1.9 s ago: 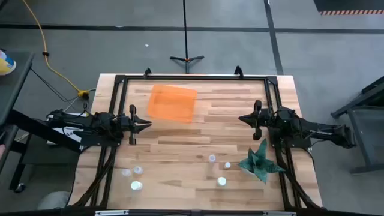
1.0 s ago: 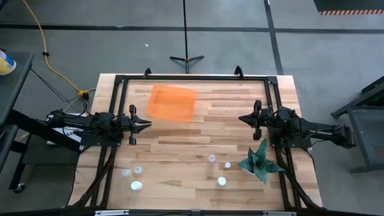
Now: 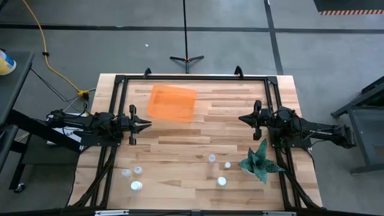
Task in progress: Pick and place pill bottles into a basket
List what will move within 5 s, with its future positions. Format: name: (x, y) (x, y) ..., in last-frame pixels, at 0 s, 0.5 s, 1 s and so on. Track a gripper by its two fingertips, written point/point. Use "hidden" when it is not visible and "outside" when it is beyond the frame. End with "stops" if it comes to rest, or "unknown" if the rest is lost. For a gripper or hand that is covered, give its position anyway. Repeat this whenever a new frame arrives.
robot's right gripper: (238, 118)/(238, 118) (238, 118)/(238, 118) (238, 118)/(238, 118) (238, 118)/(238, 118) (239, 112)/(239, 112) (243, 108)/(243, 108) (238, 112)/(239, 102) (221, 127)/(220, 116) (213, 152)/(210, 141) (206, 158)/(204, 147) (208, 160)/(206, 150)

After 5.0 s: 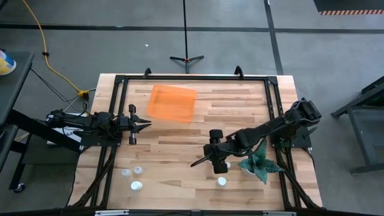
small white pill bottle: (212, 158) hidden hidden hidden hidden hidden hidden hidden (182, 106) (180, 103) hidden
robot's right gripper: (208, 160)/(206, 150) (210, 162)/(209, 152) (211, 162)/(210, 153) (210, 163)/(209, 154) (210, 162)/(210, 155) (210, 161)/(210, 156) (202, 154)/(202, 149) (187, 129)/(186, 124) (182, 110)/(181, 104) (178, 102)/(177, 97) (183, 110)/(183, 105)

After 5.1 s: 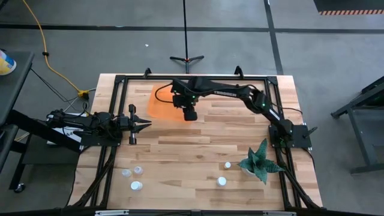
robot's right gripper: (184, 112)/(183, 107) (184, 114)/(183, 109) (183, 115)/(183, 109) (183, 112)/(183, 105) (193, 120)/(193, 113) (205, 143)/(205, 134) (209, 159)/(209, 149) (212, 170)/(214, 158) (226, 168)/(227, 157) stops

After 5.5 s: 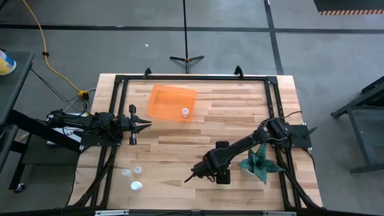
robot's right gripper: (226, 168)/(226, 157) (231, 168)/(231, 158) (230, 169)/(230, 159) (229, 169)/(229, 160) (230, 167)/(229, 161) (227, 163)/(226, 159) (205, 146)/(204, 141) (189, 120)/(189, 116) (185, 100)/(184, 96) (183, 90)/(183, 86) (184, 92)/(184, 88)

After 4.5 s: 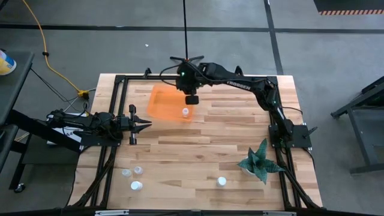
robot's right gripper: (183, 90)/(183, 86) (184, 92)/(184, 88) (191, 100)/(190, 96) (193, 100)/(193, 96) (194, 102)/(194, 99) (194, 103)/(194, 99) (194, 103)/(193, 100) (194, 103)/(194, 98) (193, 100)/(193, 95) (192, 129)/(191, 123) (203, 166)/(201, 161)

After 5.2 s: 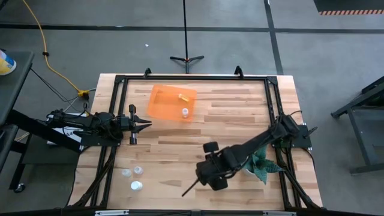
large white pill bottle: hidden hidden hidden hidden hidden hidden hidden (178, 98) (181, 97) (185, 100) (186, 101)
robot's right gripper: (209, 169)/(208, 163) (218, 184)/(216, 171) (222, 189)/(220, 176) (222, 187)/(220, 175) (220, 185)/(219, 176) (208, 168)/(207, 162) (187, 130)/(185, 123) (180, 101)/(179, 95) (182, 98)/(182, 92) (187, 102)/(186, 97) (189, 107)/(189, 101)

